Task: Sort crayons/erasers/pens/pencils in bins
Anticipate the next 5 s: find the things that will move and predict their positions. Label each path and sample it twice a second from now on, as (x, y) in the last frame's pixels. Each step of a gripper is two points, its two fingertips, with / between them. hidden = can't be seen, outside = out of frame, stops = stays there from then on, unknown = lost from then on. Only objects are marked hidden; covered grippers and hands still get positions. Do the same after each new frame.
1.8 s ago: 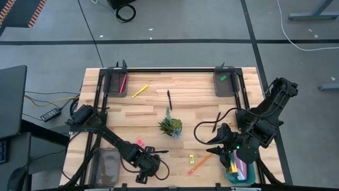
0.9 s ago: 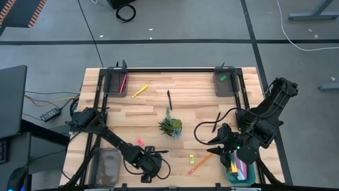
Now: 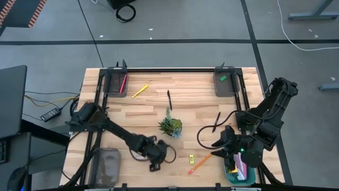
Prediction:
red-handled scissors: (148, 155) (161, 146) (174, 108) (175, 105) (176, 102) (177, 100) (178, 97) (190, 103) (216, 124) (236, 146) (237, 158)
robot's left gripper: (159, 157)/(159, 160) (170, 144)/(170, 146) (178, 100)/(178, 102) (178, 95)/(178, 97) (178, 92)/(177, 93) (178, 92)/(177, 93) (179, 90)/(178, 92) (166, 81)/(166, 84) (163, 79)/(163, 82) stops
robot's right gripper: (211, 153)/(212, 146) (210, 151)/(211, 144) (194, 128)/(198, 121) (177, 117)/(180, 108) (175, 114)/(176, 106) (174, 109)/(174, 105) (174, 106)/(174, 104) (187, 98)/(187, 97) (216, 134)/(218, 134) (244, 155)/(247, 154) (246, 163)/(249, 162)

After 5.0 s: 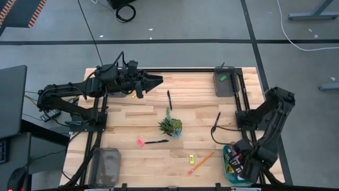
red-handled scissors: (237, 158) (238, 160) (238, 161) (239, 161) (241, 160) (242, 160) (242, 160) (242, 160) (242, 160) (240, 159) (229, 158)
teal bin: (239, 164) (239, 164) (239, 164) (239, 164) (239, 164) (239, 164) (239, 164) (239, 164) (239, 164) (236, 163) (226, 162)
robot's left gripper: (162, 77)/(163, 80) (163, 80)/(163, 83) (163, 82)/(163, 84) (163, 82)/(163, 84) (163, 82)/(163, 85) (163, 84)/(163, 87) (163, 89)/(164, 92) stops
robot's right gripper: (246, 163)/(249, 162) (245, 164)/(248, 163) (244, 164)/(249, 162) (242, 162)/(249, 159) (224, 137)/(230, 134) (228, 135)/(234, 132) (235, 161)/(241, 158) (233, 169)/(239, 166) (230, 167)/(237, 165) (229, 166)/(235, 163) (225, 155)/(231, 152)

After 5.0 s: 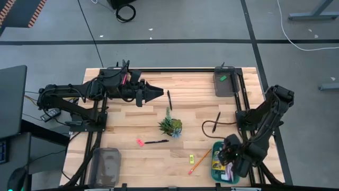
red-handled scissors: (229, 158) (231, 160) (232, 160) (234, 158) (234, 158) (237, 159) (241, 160) (240, 160) (240, 161) stops
teal bin: (226, 162) (228, 165) (231, 164) (232, 163) (233, 162) (235, 163) (239, 164) (238, 164) stops
robot's right gripper: (225, 155)/(231, 152) (221, 151)/(227, 148) (225, 154)/(231, 151) (225, 149)/(230, 146) (217, 162)/(222, 159) (211, 164)/(217, 162) (219, 170)/(225, 169) (217, 161)/(222, 159) (220, 134)/(226, 133) (230, 148)/(236, 146) (231, 147)/(237, 145)

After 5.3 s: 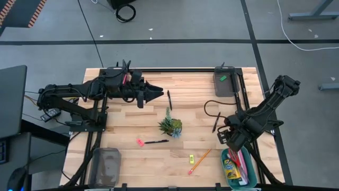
black pen: (216, 122) (216, 122) (216, 122) (216, 122) (217, 123) (217, 123) (217, 123) (217, 123) (215, 122) (202, 117) (186, 94)
robot's left gripper: (163, 89)/(163, 93) (160, 96)/(162, 100) (161, 99)/(162, 104) (157, 96)/(157, 101) (154, 94)/(153, 99) (154, 94)/(153, 99) (154, 94)/(153, 99) (154, 94)/(153, 99) (154, 94)/(153, 99) (154, 92)/(154, 97) (152, 84)/(153, 87)
robot's right gripper: (226, 136)/(232, 134) (218, 126)/(224, 125) (215, 126)/(221, 126) (210, 125)/(216, 125) (209, 125)/(215, 126) (215, 126)/(221, 127) (214, 128)/(219, 129) (214, 128)/(218, 128) (215, 127)/(217, 128) (202, 124)/(204, 124) (186, 102)/(188, 101)

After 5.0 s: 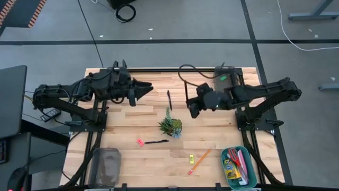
black pen: (186, 94) (179, 88) (178, 91) (177, 94) (177, 95) (177, 95) (172, 92) (160, 99) (138, 122) (115, 145) (110, 154)
robot's left gripper: (152, 84)/(153, 87) (162, 83)/(163, 86) (175, 84)/(176, 89) (177, 85)/(177, 91) (177, 86)/(178, 91) (178, 89)/(178, 90) (177, 88)/(177, 89) (162, 94)/(163, 94) (138, 121)/(139, 121) (119, 140)/(120, 141) (107, 156)/(108, 156)
robot's right gripper: (186, 102)/(188, 101) (177, 97)/(178, 95) (177, 101)/(177, 99) (177, 103)/(178, 101) (178, 104)/(178, 103) (178, 105)/(178, 104) (178, 105)/(178, 103) (180, 109)/(181, 105) (183, 110)/(184, 106) (185, 112)/(186, 107) (185, 112)/(186, 107)

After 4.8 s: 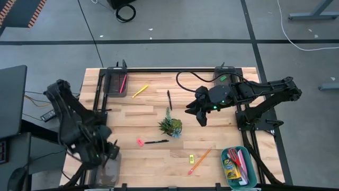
black pen: (110, 154) hidden hidden hidden (108, 168) stops
black pen: (156, 142) (156, 142) (156, 142) (156, 142) (156, 142) (156, 142) (156, 142) (156, 142) (157, 140) (150, 140) (141, 140)
robot's left gripper: (112, 150)/(113, 150) (107, 161)/(108, 162) (107, 162)/(109, 164) (126, 147)/(130, 153) (151, 131)/(152, 137) (156, 133)/(155, 140) (158, 139)/(158, 147) (157, 139)/(157, 146) (157, 138)/(157, 142) (154, 136)/(154, 137) (141, 140)/(142, 141)

